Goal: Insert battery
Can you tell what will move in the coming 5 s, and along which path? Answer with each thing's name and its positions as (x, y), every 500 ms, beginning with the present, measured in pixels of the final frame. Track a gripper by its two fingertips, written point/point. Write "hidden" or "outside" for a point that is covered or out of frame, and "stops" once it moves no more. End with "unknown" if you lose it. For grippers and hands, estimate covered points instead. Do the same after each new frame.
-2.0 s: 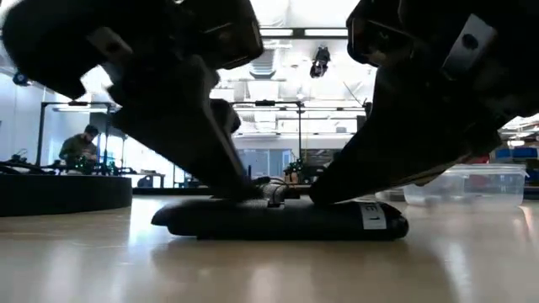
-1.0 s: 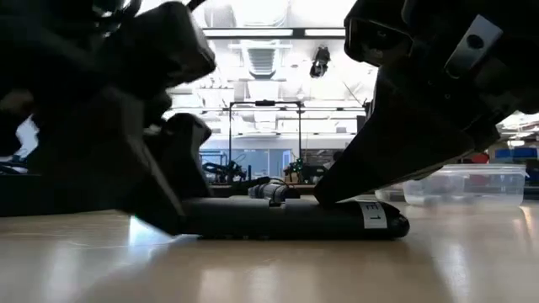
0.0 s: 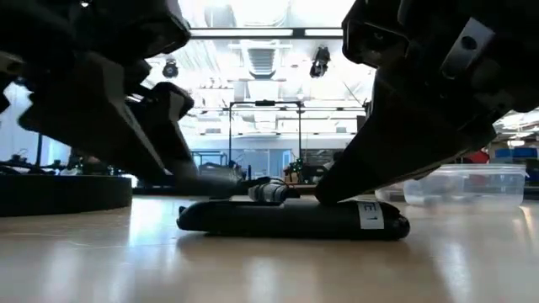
black remote control: (293, 220) (296, 219) (296, 219) (296, 219) (312, 219) (328, 219) (344, 219) (348, 218) (352, 216) stops
black battery cover: (184, 184) (184, 206) (229, 203) (229, 203) (250, 202) (272, 202) (293, 201) hidden hidden hidden hidden
left gripper: (164, 183)/(194, 183) (115, 223)/(148, 219) (184, 185)/(197, 183) (128, 239)/(159, 231) (178, 217)/(202, 211) (228, 196)/(245, 191) (278, 174)/(288, 172) (242, 172)/(260, 174) (207, 169)/(232, 175) (190, 165)/(216, 173) (233, 162)/(241, 161)
right gripper: (324, 203)/(319, 195) (355, 187)/(349, 178) (365, 129)/(359, 123) (363, 112)/(356, 106) (372, 119)/(365, 114) (381, 127)/(375, 121) (390, 134)/(384, 129) (410, 122)/(404, 117) (430, 110)/(424, 105) (447, 105)/(440, 102) (450, 136)/(438, 135)

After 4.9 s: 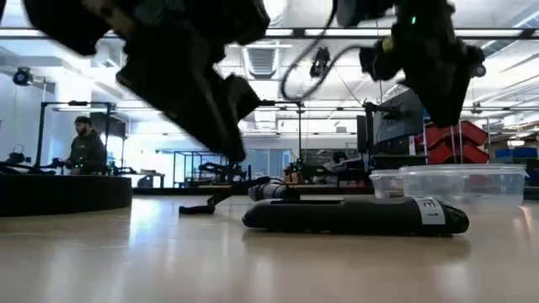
cylindrical battery: hidden hidden hidden hidden (446, 162) (396, 121) (348, 158) (312, 187) (307, 190) (314, 189) (320, 186)
left gripper: (235, 160)/(242, 158) (227, 169)/(236, 171) (234, 165)/(241, 165) (238, 163)/(245, 160) (238, 162)/(245, 160) (255, 148)/(262, 144) (240, 149)/(248, 144) (239, 154)/(246, 148) (277, 132)/(281, 125) (289, 159)/(294, 151) (299, 173)/(304, 165)
right gripper: (451, 126)/(439, 125) (449, 176)/(433, 174) (447, 190)/(434, 188) (448, 197)/(439, 195) (455, 178)/(450, 176) (413, 127)/(409, 123) (373, 167)/(371, 162) (334, 199)/(333, 194) (331, 204)/(329, 197) (338, 201)/(336, 194) (343, 197)/(342, 191)

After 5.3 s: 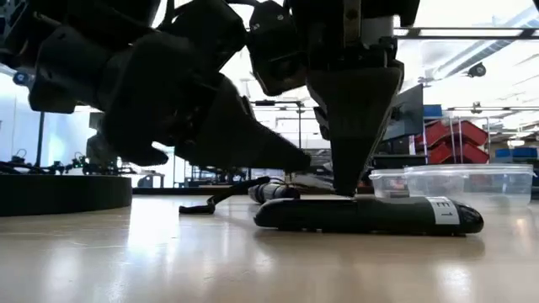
cylindrical battery: (322, 183) (320, 175) (325, 183) (330, 190) (331, 195) (326, 197) stops
left gripper: (304, 169)/(308, 162) (299, 194)/(306, 185) (299, 195)/(310, 185) (298, 196)/(315, 186) (300, 194)/(316, 184) (305, 186)/(314, 179) (309, 182)/(314, 176) (306, 189)/(312, 182) (302, 197)/(308, 189) stops
right gripper: (345, 195)/(344, 189) (345, 186)/(344, 181) (351, 192)/(349, 186) (356, 198)/(354, 192) (357, 198)/(355, 193) (349, 190)/(351, 186) (359, 184)/(359, 180) (360, 186)/(358, 182) (347, 180)/(351, 176) (348, 177)/(353, 173) (358, 197)/(355, 192)

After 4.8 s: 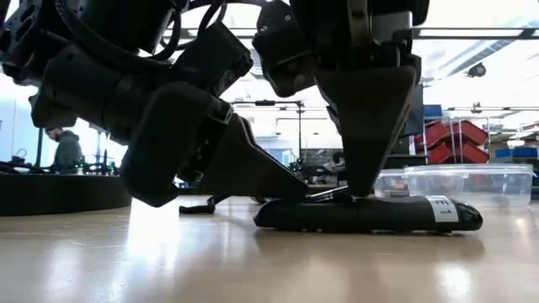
black remote control: (368, 214) (365, 212) (349, 212) (345, 211) stops
cylindrical battery: (324, 197) (321, 197) (311, 196) (307, 197) (307, 198) (307, 199) (304, 194) (302, 189) (305, 193) (308, 198) (306, 198)
right gripper: (360, 197)/(356, 193) (355, 196)/(353, 191) (344, 194)/(342, 190) (352, 181)/(349, 177) (347, 186)/(344, 182) (338, 196)/(335, 192) (328, 186)/(325, 183) (322, 177)/(319, 174) (330, 188)/(327, 183) (338, 198)/(335, 193) (337, 199)/(334, 194)

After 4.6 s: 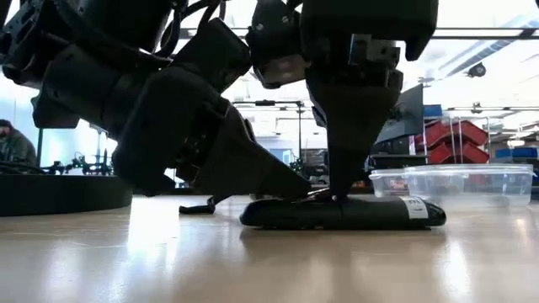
black remote control: (343, 213) (340, 210) (337, 208) (331, 209) stops
right gripper: (339, 200)/(337, 195) (336, 198)/(334, 193) (332, 196)/(330, 191) (326, 193)/(324, 189) (324, 194)/(321, 190) (324, 188)/(320, 184) (317, 191)/(313, 186) (316, 198)/(311, 193) (350, 153)/(346, 150) (426, 129)/(422, 125) (447, 169)/(447, 166)

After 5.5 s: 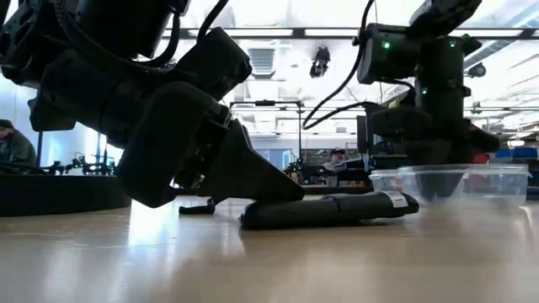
cylindrical battery: hidden hidden (409, 155) (358, 118) (319, 164) (307, 178) (302, 182) (307, 197) (307, 196) (310, 195) (312, 195)
left gripper: (297, 200)/(304, 194) (298, 192)/(304, 185) (300, 163)/(305, 155) (252, 170)/(260, 160) (251, 137)/(257, 129) (287, 162)/(292, 155) (293, 173)/(298, 163) (290, 190)/(295, 181) (290, 192)/(295, 184) (290, 194)/(295, 185) (290, 197)/(295, 189)
right gripper: (430, 200)/(446, 197) (428, 194)/(436, 190) (423, 165)/(422, 161) (375, 126)/(371, 121) (341, 177)/(335, 171) (326, 189)/(320, 183) (321, 189)/(315, 184) (326, 193)/(319, 189) (323, 191)/(316, 186) (316, 176)/(310, 170) (340, 178)/(331, 175)

